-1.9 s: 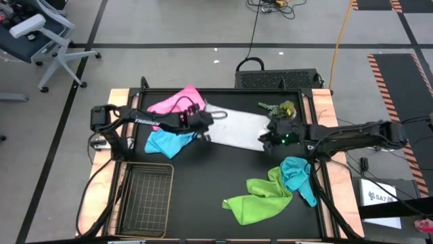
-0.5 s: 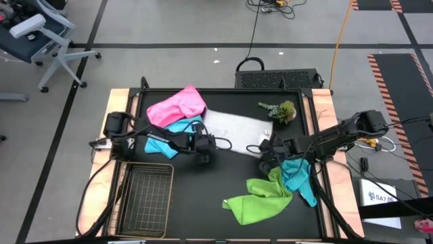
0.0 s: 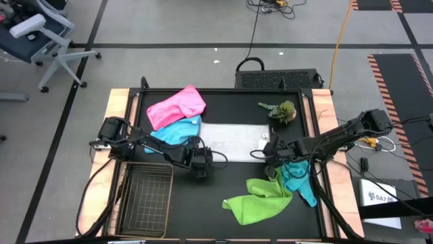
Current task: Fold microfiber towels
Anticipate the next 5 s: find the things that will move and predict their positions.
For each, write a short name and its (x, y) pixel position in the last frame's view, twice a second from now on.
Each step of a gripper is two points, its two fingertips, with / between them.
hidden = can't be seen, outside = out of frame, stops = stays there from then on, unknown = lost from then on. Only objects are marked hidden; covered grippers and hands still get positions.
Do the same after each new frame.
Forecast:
robot's left gripper: (203, 157)/(203, 157) (206, 157)/(206, 158) (211, 146)/(212, 146) (212, 124)/(212, 125) (206, 118)/(207, 120) (198, 124)/(199, 125) stops
robot's right gripper: (265, 162)/(265, 162) (258, 159)/(258, 159) (253, 151)/(253, 151) (248, 135)/(250, 134) (251, 126)/(254, 124) (266, 126)/(270, 123) (263, 133)/(268, 130) (264, 131)/(269, 129) (262, 130)/(267, 128) (260, 133)/(265, 132) (257, 127)/(261, 126)

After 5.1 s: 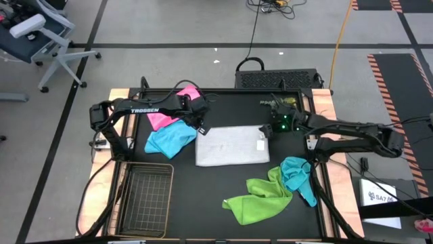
robot's left gripper: (198, 123)/(200, 124) (198, 123)/(200, 125) (199, 124)/(200, 125) (199, 124)/(200, 126) (199, 125)/(201, 127) (199, 126)/(200, 127) (200, 129)/(201, 130) (200, 129)/(202, 131) (197, 130)/(198, 132) stops
robot's right gripper: (258, 129)/(262, 127) (257, 123)/(259, 122) (254, 125)/(257, 122) (256, 140)/(260, 137) (260, 154)/(264, 153) (263, 163)/(268, 162) (266, 163)/(271, 162) (264, 165)/(269, 164) (265, 164)/(270, 163) stops

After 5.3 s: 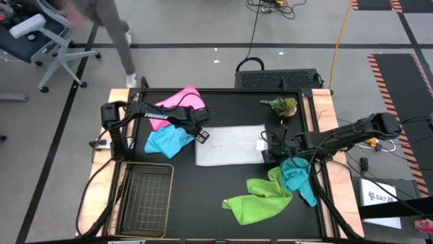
white microfiber towel: (233, 146) (232, 146) (231, 146) (229, 146) (224, 146) (220, 146) (215, 146) stops
robot's left gripper: (195, 131)/(197, 133) (195, 132)/(197, 133) (198, 132)/(198, 133) (200, 132)/(200, 132) (200, 132)/(200, 132) (198, 133)/(198, 133) (193, 124)/(193, 124) (199, 127)/(199, 128) (196, 129)/(197, 130) (194, 124)/(198, 129) (177, 107)/(182, 111)
robot's right gripper: (264, 160)/(266, 160) (265, 162)/(265, 162) (265, 161)/(265, 161) (256, 152)/(256, 152) (246, 148)/(246, 148) (223, 143)/(223, 143) (218, 145)/(218, 145) (217, 144)/(217, 144) (218, 145)/(218, 145) (218, 145)/(218, 145) (213, 143)/(213, 143)

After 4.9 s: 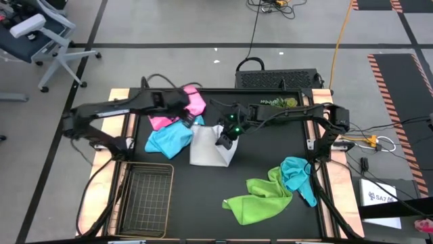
white microfiber towel: (214, 145) (211, 146) (208, 146) (208, 146) (207, 146) (211, 146) (217, 145) (223, 145) (229, 144) stops
robot's left gripper: (184, 108)/(188, 112) (169, 107)/(173, 110) (170, 109)/(174, 112) (170, 109)/(174, 113) (172, 108)/(176, 112) (174, 107)/(179, 111) (174, 107)/(178, 110) (177, 109)/(181, 112) (211, 118)/(214, 121) (220, 125)/(223, 128) (222, 120)/(225, 126)
robot's right gripper: (215, 144)/(215, 144) (206, 143)/(206, 143) (194, 154)/(194, 154) (194, 158)/(194, 155) (208, 143)/(208, 139) (215, 144)/(215, 144) (223, 140)/(223, 140) (239, 139)/(239, 139) (239, 136)/(239, 136) (245, 133)/(245, 133) (245, 133)/(245, 133)

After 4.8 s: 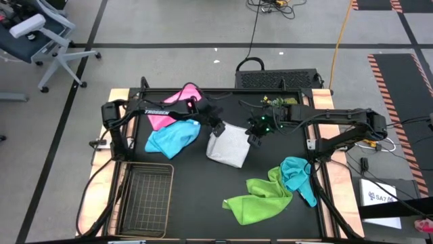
robot's left gripper: (223, 122)/(225, 126) (219, 116)/(224, 122) (219, 121)/(224, 126) (219, 121)/(224, 126) (221, 122)/(226, 126) (220, 121)/(225, 126) (221, 122)/(226, 126) (223, 123)/(224, 124) (220, 122)/(220, 122) (213, 122)/(213, 122) (211, 122)/(214, 126)

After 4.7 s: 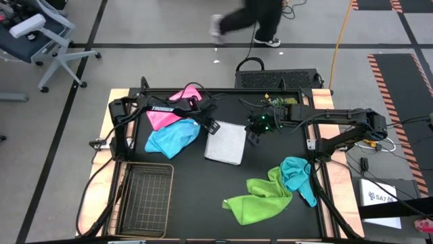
white microfiber towel: (226, 142) (226, 142) (226, 142) (226, 143) (232, 145) stops
robot's left gripper: (211, 122)/(213, 124) (215, 124)/(217, 128) (216, 129)/(218, 133) (214, 128)/(217, 132) (214, 128)/(216, 132) (227, 128)/(229, 132) (226, 134)/(226, 134) stops
robot's right gripper: (245, 129)/(245, 129) (244, 146)/(244, 146) (235, 155)/(235, 155) (237, 154)/(237, 154) (249, 156)/(249, 156) (242, 150)/(242, 150) (244, 160)/(244, 160) (245, 162)/(245, 162) (252, 166)/(252, 166) (250, 166)/(250, 166) (242, 145)/(242, 145)

